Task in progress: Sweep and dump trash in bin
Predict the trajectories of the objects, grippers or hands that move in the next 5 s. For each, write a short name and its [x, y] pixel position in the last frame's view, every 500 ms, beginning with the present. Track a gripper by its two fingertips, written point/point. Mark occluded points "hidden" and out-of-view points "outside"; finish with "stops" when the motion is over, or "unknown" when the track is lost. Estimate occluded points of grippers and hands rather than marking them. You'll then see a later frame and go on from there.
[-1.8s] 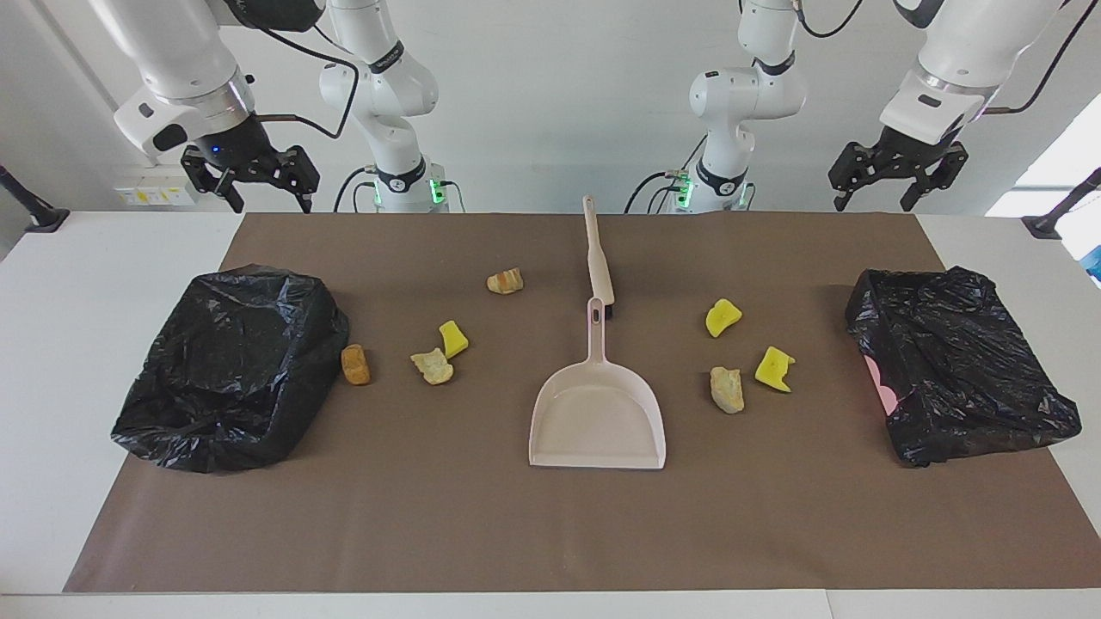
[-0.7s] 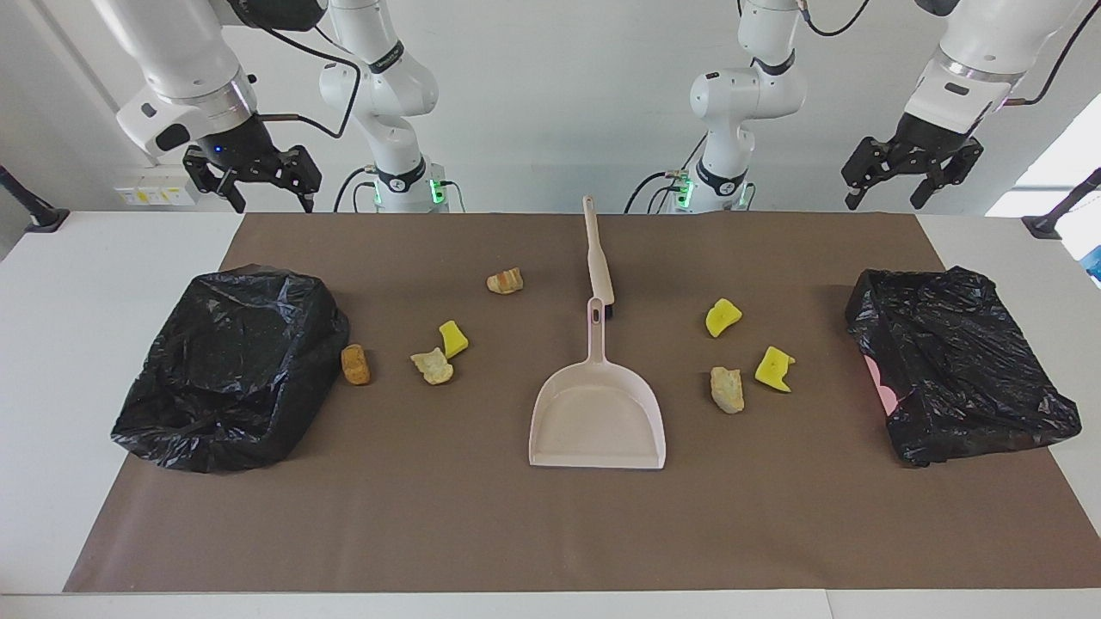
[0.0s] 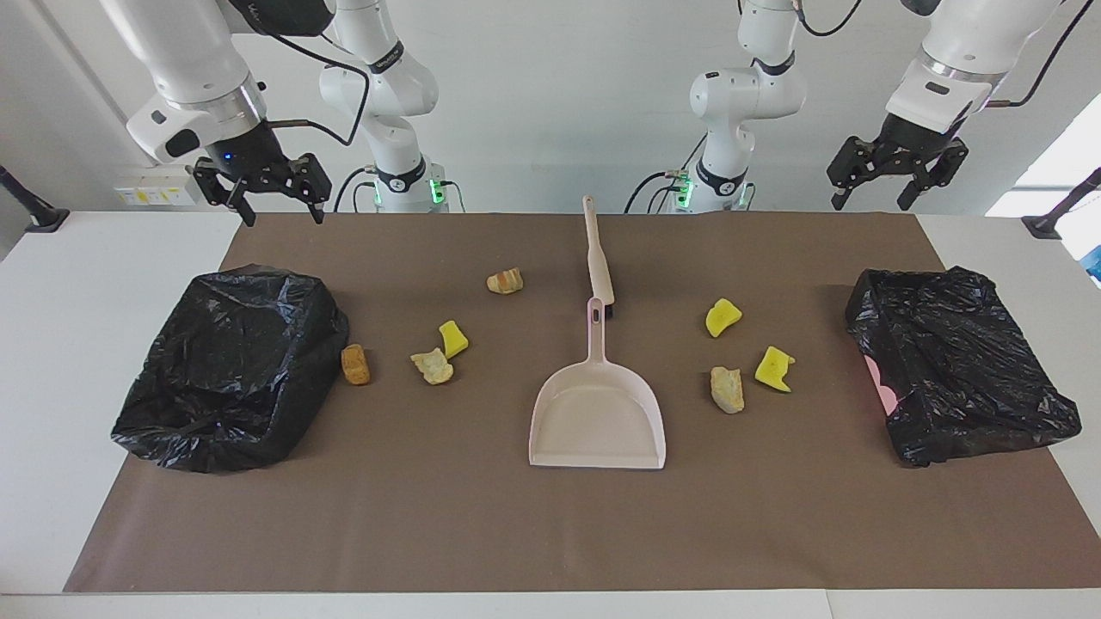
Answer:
beige dustpan: [597, 402] [597, 402] [597, 402] [597, 402] [597, 402] [597, 402] [586, 401] [580, 401] [570, 399] [560, 387] [551, 361]
beige hand brush: [599, 260] [599, 260] [599, 260] [599, 260] [599, 260] hidden hidden [623, 249] [671, 243] [762, 258] [830, 303]
robot's left gripper: [841, 206]/[902, 205] [816, 203]/[878, 204] [707, 174]/[761, 181] [628, 202]/[675, 205] [583, 216]/[624, 219] [574, 226]/[614, 228] [588, 228]/[604, 228] [598, 219]/[610, 219] [654, 190]/[666, 189] [730, 203]/[742, 201] [814, 257]/[826, 255]
robot's right gripper: [254, 221]/[317, 219] [336, 280]/[397, 272] [440, 323]/[496, 316] [512, 325]/[563, 322] [565, 342]/[612, 345] [574, 340]/[618, 343] [580, 339]/[598, 341] [579, 335]/[596, 337] [561, 337]/[578, 337] [494, 326]/[510, 317] [480, 326]/[490, 312]

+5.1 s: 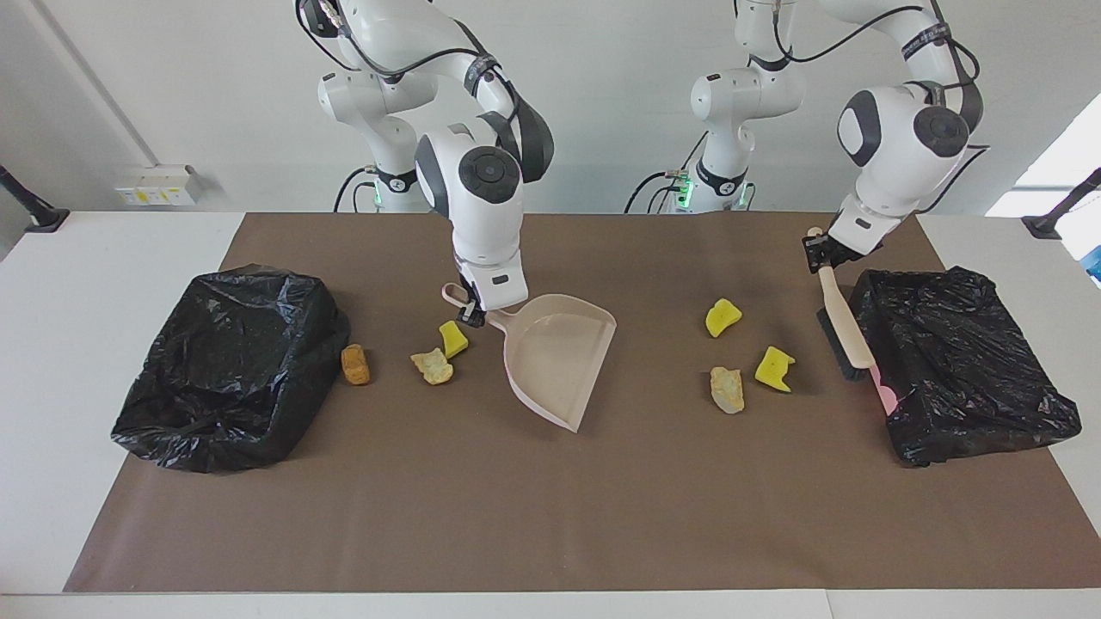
beige dustpan: [549, 354] [560, 345] [561, 341] [563, 339] [564, 339] [564, 339] [565, 338] [568, 336] stops
beige hand brush: [840, 313] [800, 349] [759, 366] [698, 356] [649, 329] [659, 305] [752, 293] [737, 287] [706, 289] [655, 294] [622, 292]
yellow sponge piece: [722, 316] [722, 316] [722, 316] [722, 316] [722, 316] [722, 316] [721, 317] [715, 318] [687, 321] [630, 326] [593, 329]
notched yellow sponge piece: [774, 368] [771, 368] [738, 381] [680, 367] [629, 341] [597, 328] [599, 328] [603, 325] [607, 322] [598, 320] [578, 324]
long tan bread piece: [728, 389] [728, 389] [708, 384] [656, 376] [615, 360] [580, 346] [582, 345] [585, 342] [588, 339] [581, 338] [564, 342]
robot's left gripper: [815, 270]/[828, 268] [785, 301]/[797, 300] [740, 320]/[752, 319] [693, 313]/[705, 315] [647, 282]/[659, 284] [635, 259]/[647, 260] [737, 246]/[749, 242] [732, 231]/[742, 227] [684, 249]/[694, 246] [634, 255]/[645, 254] [612, 252]/[624, 253]
robot's right gripper: [478, 323]/[486, 309] [500, 325]/[504, 311] [499, 334]/[502, 321] [502, 333]/[504, 319] [502, 333]/[504, 320] [502, 333]/[504, 320] [502, 333]/[504, 319] [503, 333]/[505, 319] [512, 328]/[513, 314] stops

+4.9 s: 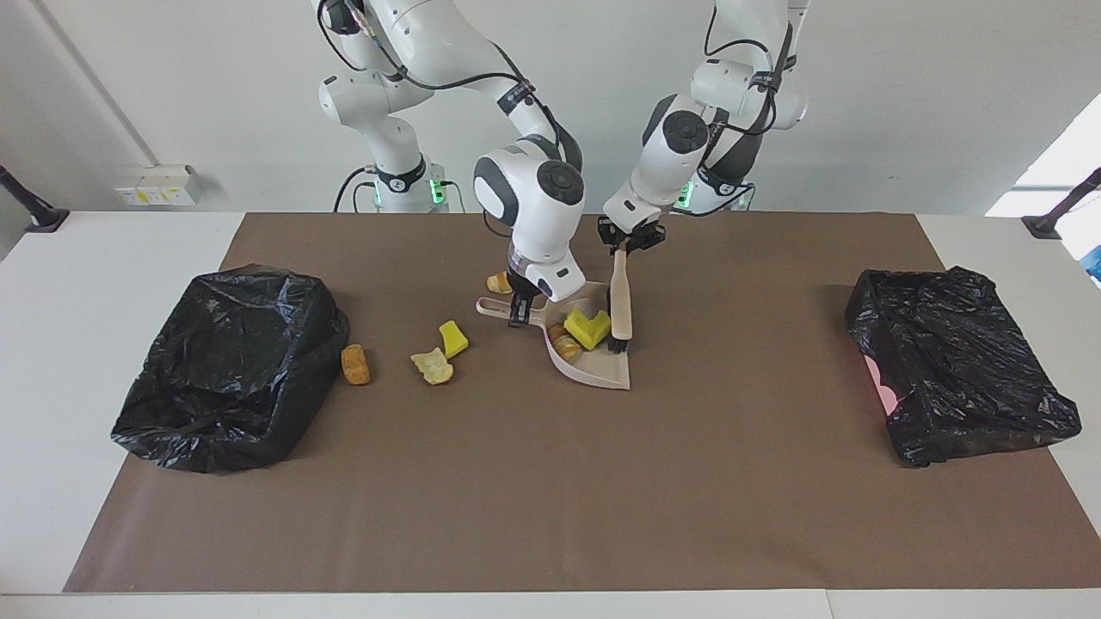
beige dustpan: [575, 332] [568, 335] [551, 334] [479, 329] [377, 332] [268, 317] [178, 311] [155, 307] [154, 301] [136, 279] [185, 295]
beige hand brush: [619, 292] [647, 292] [683, 276] [625, 251] [583, 259] [576, 262] [578, 270] [569, 265] stops
yellow sponge piece: [592, 328] [601, 332] [587, 330] [516, 326] [413, 328] [309, 316] [225, 311] [230, 314] [270, 306] stops
notched yellow sponge piece: [578, 323] [578, 329] [562, 325] [487, 322] [383, 322] [276, 308] [193, 301] [198, 307] [253, 304] stops
long tan bread piece: [564, 342] [560, 344] [541, 342] [467, 342] [362, 347] [255, 335] [165, 322] [172, 329] [256, 339] stops
robot's left gripper: [613, 251]/[624, 253] [629, 248]/[641, 248] [663, 228]/[676, 226] [607, 209]/[618, 208] [567, 221]/[578, 220] [566, 222]/[577, 222] [567, 230]/[578, 230] [564, 240]/[599, 238] [619, 276]/[661, 271] [705, 281]/[749, 278] [775, 274]/[824, 272]
robot's right gripper: [514, 326]/[516, 313] [510, 327]/[512, 313] [489, 324]/[491, 310] [406, 323]/[409, 307] [296, 325]/[303, 308] [181, 308]/[188, 292] [85, 288]/[95, 272] [56, 293]/[61, 275] [57, 298]/[57, 279] [22, 267]/[21, 248] [87, 284]/[92, 268]

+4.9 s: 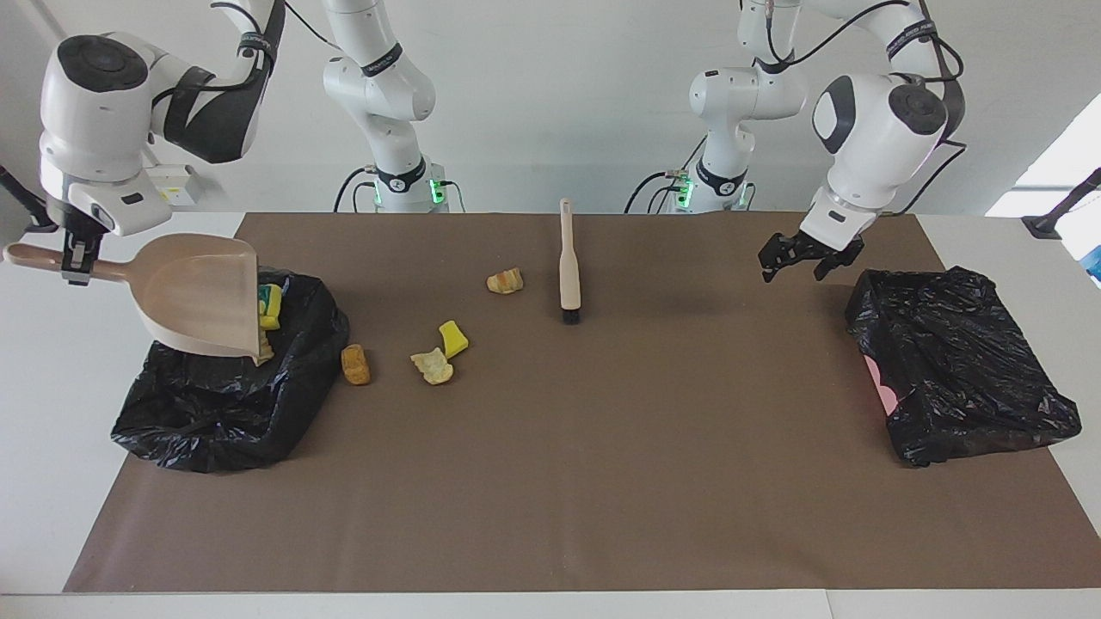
beige dustpan: [174, 292] [278, 320] [386, 344] [462, 377] [512, 394] [546, 423] [556, 426] stops
robot's left gripper: [770, 277]/[818, 274] [809, 245]/[864, 242] [836, 207]/[898, 203] [839, 201]/[901, 197] [840, 208]/[900, 204] [837, 210]/[895, 206] [821, 203]/[881, 201] [805, 221]/[863, 219] [748, 287]/[806, 289] [618, 305]/[670, 316] [566, 335]/[615, 347]
robot's right gripper: [78, 282]/[82, 265] [185, 293]/[197, 278] [315, 295]/[330, 284] [421, 312]/[438, 306] [491, 328]/[508, 325] [544, 359]/[561, 359] [537, 337]/[580, 340] [536, 272]/[583, 273] [541, 238]/[584, 239] [541, 230]/[579, 231] [546, 229]/[578, 230]

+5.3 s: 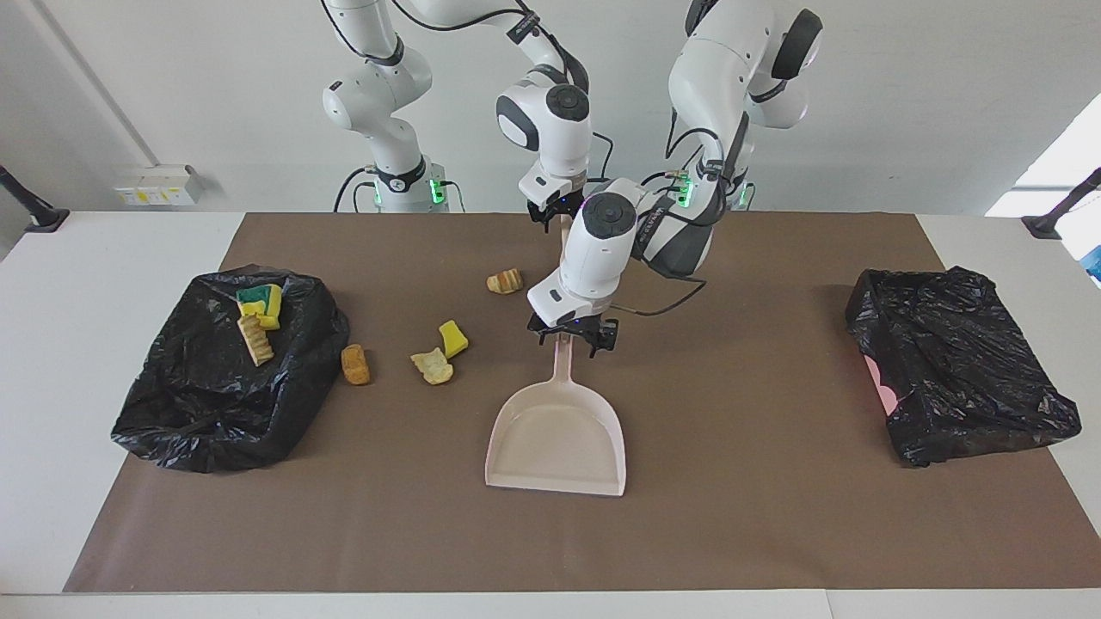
beige dustpan: [556, 426] [555, 427] [556, 427] [578, 422] [604, 400] [610, 356] [603, 330] [597, 328] [597, 328] [599, 327] [601, 320]
beige hand brush: [569, 265] [569, 265] [563, 263] [536, 267] [437, 295] [363, 315] [345, 322] [379, 331] [455, 327] [542, 319] [538, 301]
small yellow sponge piece: [452, 339] [452, 339] [452, 339] [452, 339] [452, 339] [452, 339] [452, 339] [456, 338] [490, 328] [561, 304] [574, 295]
pale bread piece: [432, 365] [432, 365] [432, 365] [432, 365] [432, 365] [432, 365] [432, 365] [441, 364] [502, 359] [595, 349] [601, 339]
orange-brown bread piece: [354, 365] [354, 365] [354, 365] [354, 365] [354, 365] [354, 365] [363, 365] [398, 364] [477, 359] [569, 352] [577, 343]
robot's left gripper: [546, 342]/[592, 353] [552, 346]/[586, 354] [568, 352]/[584, 356] [621, 338]/[636, 347] [671, 339]/[683, 352] [682, 316]/[687, 331] [670, 296]/[675, 309] stops
robot's right gripper: [548, 231]/[576, 231] [552, 233]/[574, 233] [561, 230]/[572, 230] [542, 224]/[553, 225] [453, 246]/[465, 249] [367, 264]/[380, 269] [353, 274]/[366, 278] [380, 282]/[392, 283] [444, 282]/[456, 282] [536, 275]/[547, 273] [521, 257]/[533, 255]

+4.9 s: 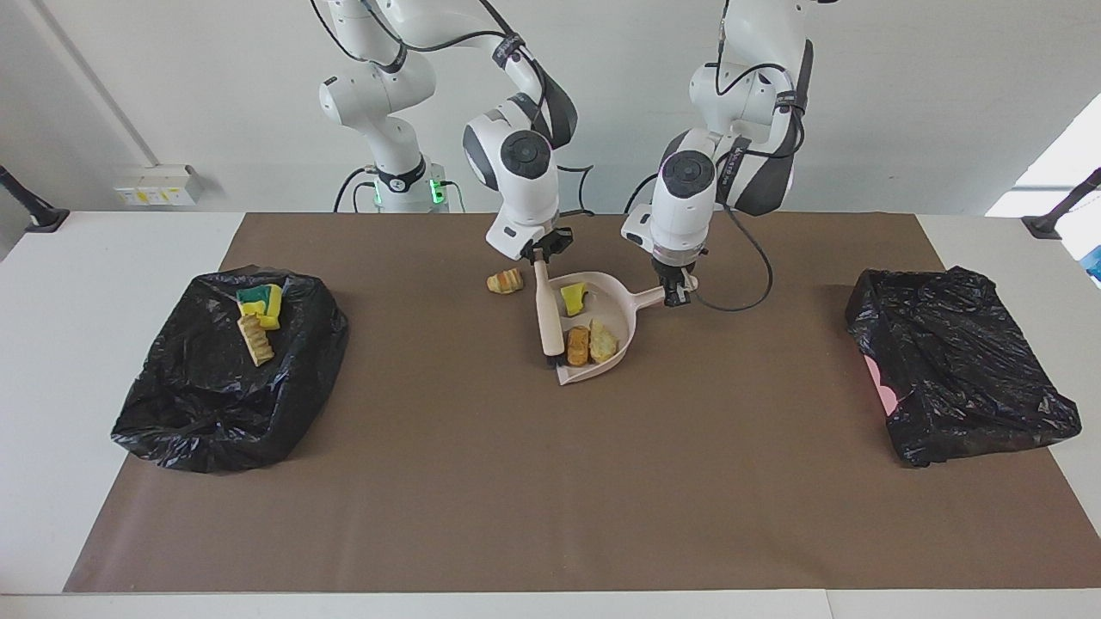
beige dustpan: [600, 322] [601, 314] [602, 306] [602, 306] [602, 311] [615, 332] [656, 355] [755, 342] [882, 327] [969, 311] [1005, 299]
beige hand brush: [549, 308] [507, 280] [465, 252] [512, 275] [556, 291] [545, 286] [523, 271] [584, 252] [593, 261] stops
small yellow sponge piece: [573, 297] [577, 289] [581, 281] [581, 280] [591, 288] [612, 308] [647, 328] [732, 319] [845, 308] [930, 295] [969, 284]
pale bread piece: [602, 340] [599, 335] [595, 329] [595, 328] [604, 328] [633, 341] [683, 358] [785, 344] [910, 330] [998, 316] [1036, 306]
orange-brown bread piece: [578, 346] [574, 336] [570, 327] [569, 327] [580, 334] [615, 360] [673, 385] [785, 377] [919, 364] [1006, 348] [1041, 337]
striped croissant piece: [504, 280] [504, 280] [504, 280] [524, 287] [574, 307] [606, 332] [649, 356] [745, 348] [866, 339] [952, 324] [987, 313]
robot's left gripper: [665, 290]/[670, 302] [669, 286]/[672, 299] [669, 286]/[671, 299] [669, 286]/[671, 299] [670, 286]/[673, 299] [672, 287]/[680, 299] [702, 298]/[715, 308] [793, 262]/[810, 270] [895, 238]/[913, 244] [987, 222]/[1006, 228] [1059, 213]/[1080, 220]
robot's right gripper: [533, 262]/[545, 260] [482, 232]/[494, 234] [473, 211]/[484, 214] [528, 238]/[537, 242] [574, 248]/[585, 250] [545, 246]/[556, 247] [522, 224]/[534, 225] [577, 214]/[588, 214] [585, 225]/[596, 225] [571, 225]/[610, 226] [515, 234]/[564, 232]

